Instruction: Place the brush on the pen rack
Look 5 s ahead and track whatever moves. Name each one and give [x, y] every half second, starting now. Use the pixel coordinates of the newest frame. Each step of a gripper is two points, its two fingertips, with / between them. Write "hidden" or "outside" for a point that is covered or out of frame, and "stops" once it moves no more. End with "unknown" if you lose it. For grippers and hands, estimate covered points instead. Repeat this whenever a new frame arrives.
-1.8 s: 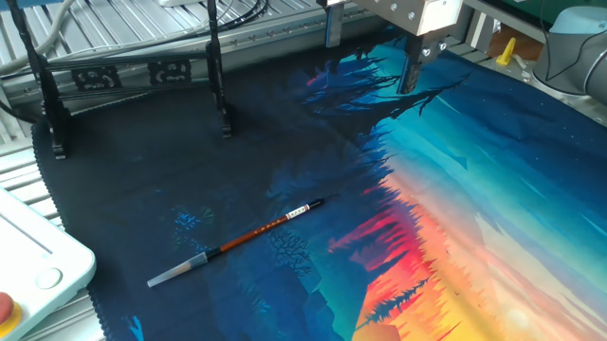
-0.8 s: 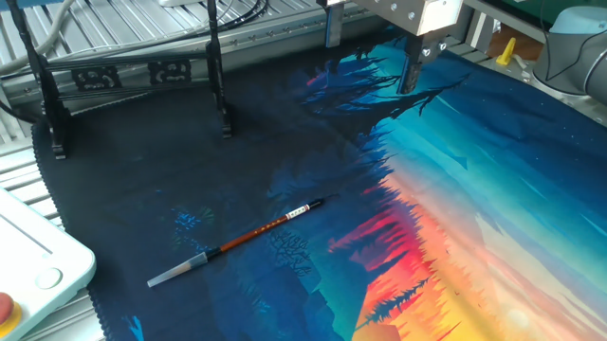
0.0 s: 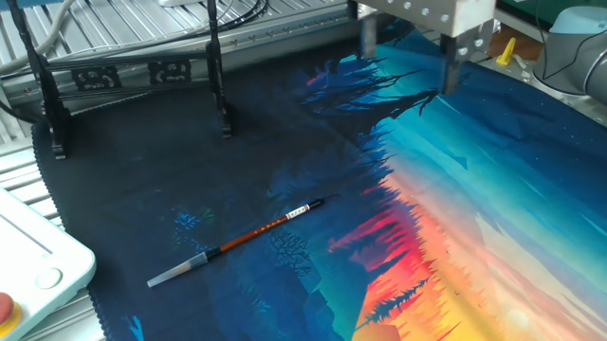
robot gripper: [368, 57]/[448, 93] [391, 54]/[458, 85] [401, 59]/[452, 80] [412, 65]/[443, 76] [424, 72]/[432, 75] [430, 70]/[440, 73] [429, 65]/[439, 68] [427, 63]/[438, 65] [426, 60]/[436, 63] [428, 57]/[439, 60] [428, 55]/[438, 58]

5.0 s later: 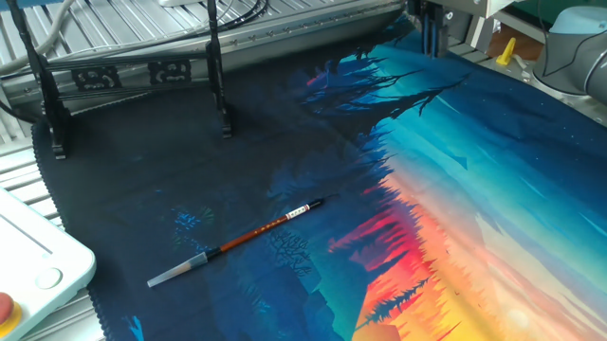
robot gripper: [428, 55]/[438, 58] [421, 57]/[431, 60] [385, 87]/[394, 90] [346, 113]/[355, 117] [329, 122]/[337, 126] [345, 115]/[352, 119] [367, 107]/[374, 111] [369, 104]/[376, 108] [352, 111]/[359, 115] [339, 117]/[346, 120] [322, 119]/[330, 123]

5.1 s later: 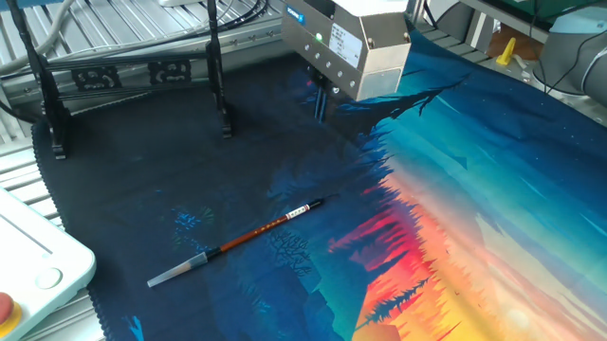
robot gripper: [319, 119]/[326, 123] [316, 125]/[324, 129] [292, 155]/[298, 160] [265, 182]/[270, 188] [254, 194]/[259, 200] [254, 206]/[259, 211] [256, 210]/[261, 216] [258, 214]/[263, 221] [258, 217]/[265, 227] [250, 221]/[260, 236] [246, 224]/[257, 239]

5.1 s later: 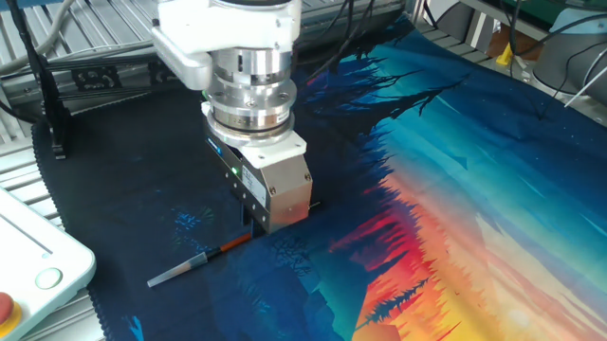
robot gripper: [246, 224]/[257, 239] [247, 227]/[258, 241] [249, 224]/[260, 239] [249, 225]/[259, 239] [251, 224]/[260, 238] [263, 216]/[273, 231] [275, 209]/[286, 225] [277, 210]/[288, 225] [279, 210]/[290, 225] [274, 213]/[284, 228] [263, 219]/[274, 234]

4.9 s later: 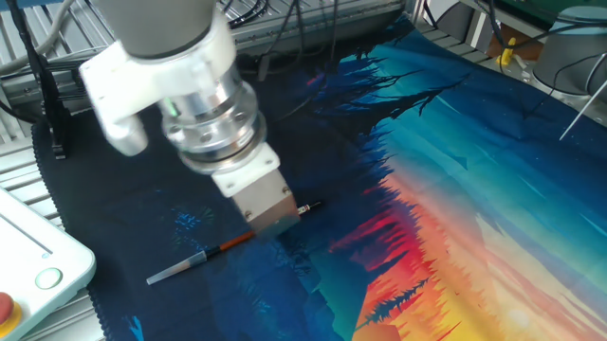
brown calligraphy brush with clear cap: [235, 242] [235, 242] [235, 242] [235, 242] [235, 242] [234, 242] [233, 242] [232, 242] [235, 233] [237, 225] [244, 215]
robot gripper: [266, 217]/[276, 232] [254, 226]/[264, 241] [254, 228]/[263, 241] [255, 228]/[261, 237] [254, 229]/[260, 237] [254, 230]/[259, 237] [253, 230]/[258, 237] [252, 230]/[257, 237] [256, 221]/[261, 227] [260, 211]/[264, 218] [265, 201]/[270, 207]

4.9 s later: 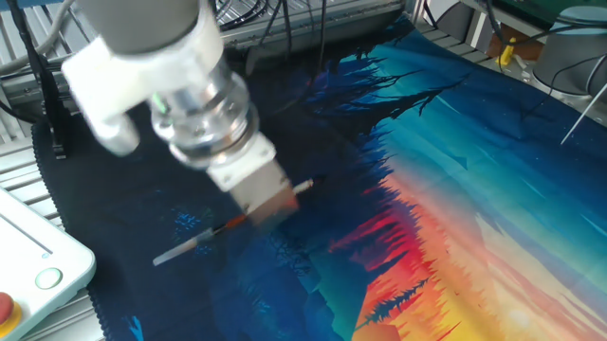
brown calligraphy brush with clear cap: [239, 220] [262, 197] [283, 176] [303, 170] [311, 174] [308, 181] [305, 189] [320, 205] [331, 219] stops
robot gripper: [262, 206]/[267, 212] [279, 181]/[284, 187] [294, 160]/[301, 164] [309, 152]/[317, 155] [310, 155]/[319, 157] [301, 162]/[309, 162] [291, 167]/[300, 165] [305, 185]/[314, 183] [317, 199]/[326, 197] [319, 201]/[327, 199] [321, 203]/[329, 201]

